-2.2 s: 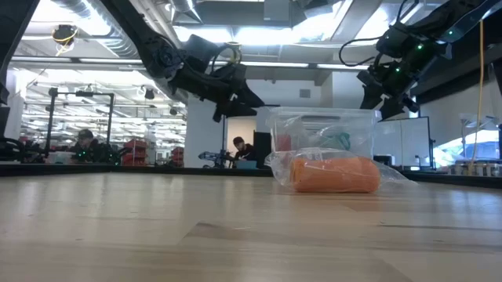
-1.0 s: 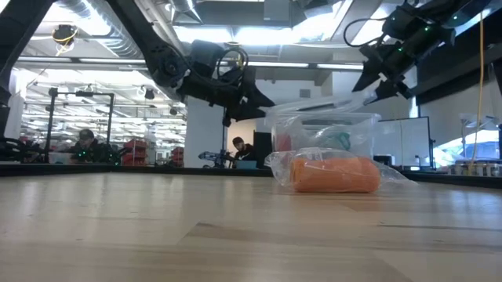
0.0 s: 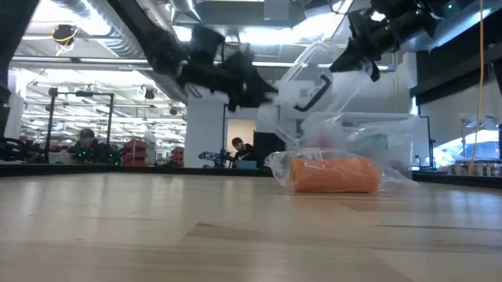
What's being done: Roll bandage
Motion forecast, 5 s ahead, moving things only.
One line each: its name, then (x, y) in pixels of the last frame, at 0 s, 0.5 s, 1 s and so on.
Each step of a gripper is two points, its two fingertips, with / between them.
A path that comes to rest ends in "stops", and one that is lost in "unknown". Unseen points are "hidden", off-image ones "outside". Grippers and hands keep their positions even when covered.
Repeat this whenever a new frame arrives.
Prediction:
clear plastic lid with black handle: (314, 94) (272, 55) (225, 95) (193, 132) (185, 161) (180, 179) stops
orange bandage roll in clear bag: (335, 172) (335, 172) (335, 172) (335, 172) (335, 172) (335, 172) (335, 172) (315, 169) (302, 159) (317, 118) (340, 70)
robot's left gripper: (272, 104)/(277, 97) (216, 44)/(218, 41) (177, 23)/(177, 14) (180, 23)/(181, 13) (184, 42)/(183, 31) (210, 76)/(209, 66) (269, 123)/(272, 116) (278, 171)/(283, 166) (272, 178)/(278, 174) (271, 171)/(276, 166) (239, 102)/(240, 99)
robot's right gripper: (330, 68)/(330, 69) (298, 32)/(298, 33) (236, 77)/(236, 77) (223, 121)/(226, 115) (230, 115)/(234, 124) (344, 103)/(338, 109) (421, 186)/(406, 180) (374, 187)/(358, 172) (341, 153)/(333, 143) (323, 119)/(322, 119) (333, 29)/(333, 29)

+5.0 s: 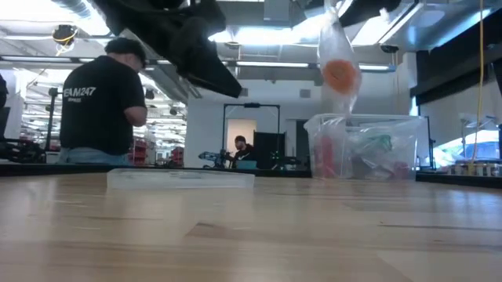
orange bandage roll in clear bag: (340, 70) (340, 90) (340, 110) (355, 123) (356, 124) (358, 125) (364, 139) (367, 137) stops
robot's left gripper: (239, 102)/(240, 99) (234, 100)/(234, 98) (234, 100)/(234, 97) (234, 100)/(234, 97) (234, 100)/(234, 97) (234, 100)/(234, 97) (235, 99)/(235, 96) (233, 94)/(233, 89) (169, 105)/(172, 106) (154, 140)/(157, 141) (149, 152)/(153, 155)
robot's right gripper: (333, 29)/(333, 29) (343, 48)/(343, 48) (347, 84)/(347, 84) (373, 112)/(373, 112) (375, 94)/(377, 92) (339, 105)/(349, 105) (343, 135)/(353, 135) (337, 113)/(347, 114) (319, 54)/(320, 64) (299, 96)/(290, 98) (241, 138)/(235, 131)

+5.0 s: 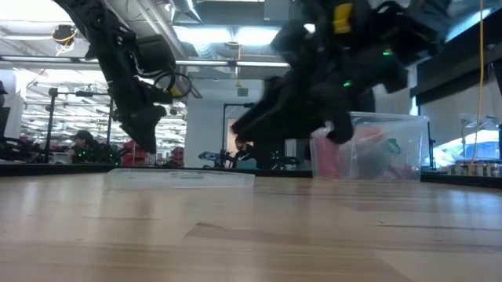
clear plastic lid with black handle: (180, 179) (181, 179) (181, 179) (214, 153) (240, 112) (239, 105) (239, 100) (233, 80) (225, 73) (218, 53) (228, 32)
clear plastic storage bin: (367, 146) (367, 146) (367, 146) (367, 146) (367, 146) (367, 146) (367, 146) (367, 146) (367, 146) (349, 134) (332, 128)
orange bandage roll in clear bag: (367, 135) (367, 135) (367, 135) (367, 135) (367, 135) (367, 135) (367, 135) (367, 135) (367, 135) (350, 125) (333, 120)
robot's left gripper: (149, 152)/(153, 155) (151, 153)/(154, 155) (157, 152)/(160, 154) (182, 100)/(182, 100) (208, 29)/(203, 24) (220, 65)/(211, 74) (223, 60)/(222, 61) (222, 45)/(222, 45) (209, 44)/(209, 44) (205, 28)/(205, 28) outside
robot's right gripper: (241, 138)/(235, 131) (237, 185)/(230, 176) (235, 188)/(234, 187) (264, 152)/(264, 152) (275, 69)/(275, 69) (271, 52)/(271, 52) (280, 41)/(280, 50) (346, 54)/(348, 54) (370, 123)/(366, 118) (347, 120)/(346, 119) (303, 97)/(301, 98)

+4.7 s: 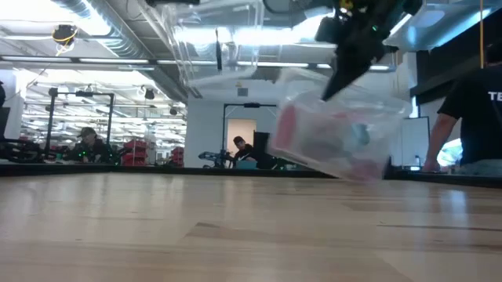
clear plastic lid with black handle: (215, 42) (236, 26) (258, 10) (265, 1) (260, 2) (264, 2) (265, 2) (265, 3) (275, 4) (295, 12) (322, 35)
clear plastic storage bin: (337, 126) (328, 130) (319, 134) (313, 136) stops
orange bandage roll in clear bag: (339, 118) (329, 122) (318, 125) (312, 127) stops
robot's left gripper: (200, 9)/(200, 9) outside outside outside outside outside outside outside outside outside outside
robot's right gripper: (326, 99)/(326, 100) (313, 75)/(308, 79) outside outside outside outside outside outside outside outside (337, 23)/(336, 25)

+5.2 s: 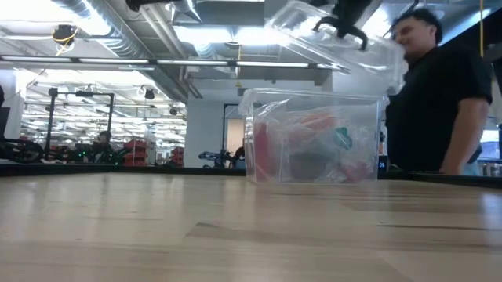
clear plastic lid with black handle: (336, 47) (314, 71) (315, 76) (315, 75) (315, 79) (315, 84) (315, 89) (312, 90) (309, 90) stops
orange bandage roll in clear bag: (312, 127) (313, 127) (319, 125) (323, 124) (323, 124) (321, 123) (319, 123) (317, 123) (314, 124) stops
robot's left gripper: (183, 3)/outside (185, 7)/outside (186, 9)/(186, 1) (189, 19)/(188, 12) (190, 20)/(189, 14) (191, 18)/(190, 13) (191, 19)/(190, 13) (190, 20)/(189, 14) (195, 28)/(194, 23) (190, 22)/(189, 17) (171, 14)/(169, 9)
robot's right gripper: (343, 33)/(342, 35) (305, 73)/(304, 75) (305, 77)/(304, 78) (308, 77)/(308, 78) (317, 63)/(316, 64) (323, 84)/(323, 85) (310, 90)/(310, 91) (311, 100)/(310, 100) (302, 96)/(301, 98) (320, 28)/(320, 37) (357, 14)/(356, 28)

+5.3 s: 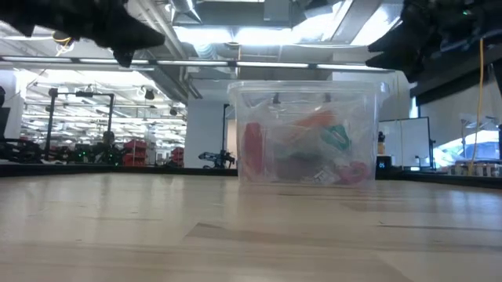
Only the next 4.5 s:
robot's left gripper: (166, 47)/(166, 46) (152, 57)/(152, 56) (142, 54)/(142, 54) (136, 62)/(135, 62) (136, 63)/(136, 63) stops
robot's right gripper: (368, 49)/(366, 63) (382, 46)/(381, 48) (394, 50)/(393, 50) (393, 55)/(393, 55) (395, 69)/(395, 69) stops

